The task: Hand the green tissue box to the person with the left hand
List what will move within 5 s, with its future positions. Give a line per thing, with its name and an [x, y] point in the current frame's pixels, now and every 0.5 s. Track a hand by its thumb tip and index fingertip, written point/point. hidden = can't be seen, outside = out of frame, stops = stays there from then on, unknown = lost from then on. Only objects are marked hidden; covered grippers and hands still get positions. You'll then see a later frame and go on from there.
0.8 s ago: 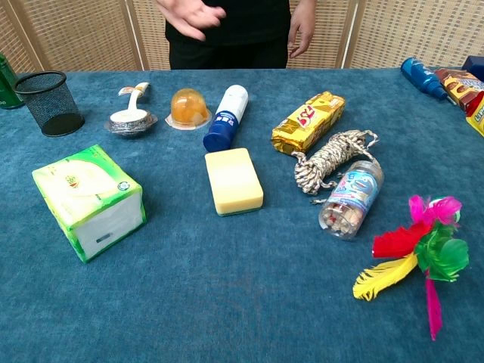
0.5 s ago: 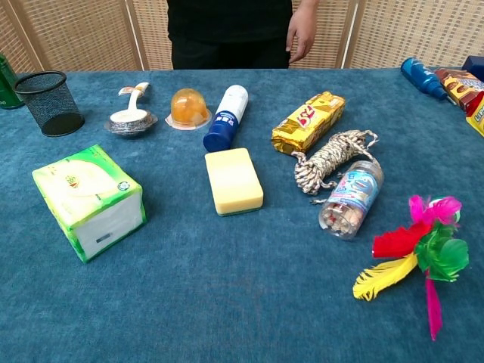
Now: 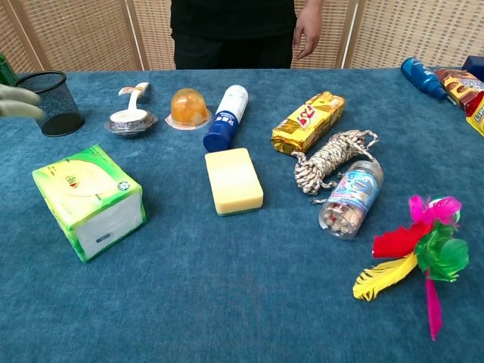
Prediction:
green tissue box: [89, 202] [89, 202] [89, 202] [89, 202] [92, 210] [80, 170] [78, 98] hidden hidden hidden hidden
left robot hand: [0, 195]/[44, 114] [21, 209]/[74, 133] [30, 206]/[91, 144] [53, 209]/[112, 150] [53, 207]/[122, 172] [41, 166]/[104, 131] [36, 97]/[98, 54] outside outside outside outside
human hand on the left: outside [134, 4]/[155, 0] [132, 2]/[154, 0] [135, 4]/[156, 0] [136, 6]/[157, 0] [136, 6]/[157, 0] [138, 12]/[159, 4] [136, 14]/[158, 7] outside [142, 6]/[161, 5] [143, 5]/[162, 5]

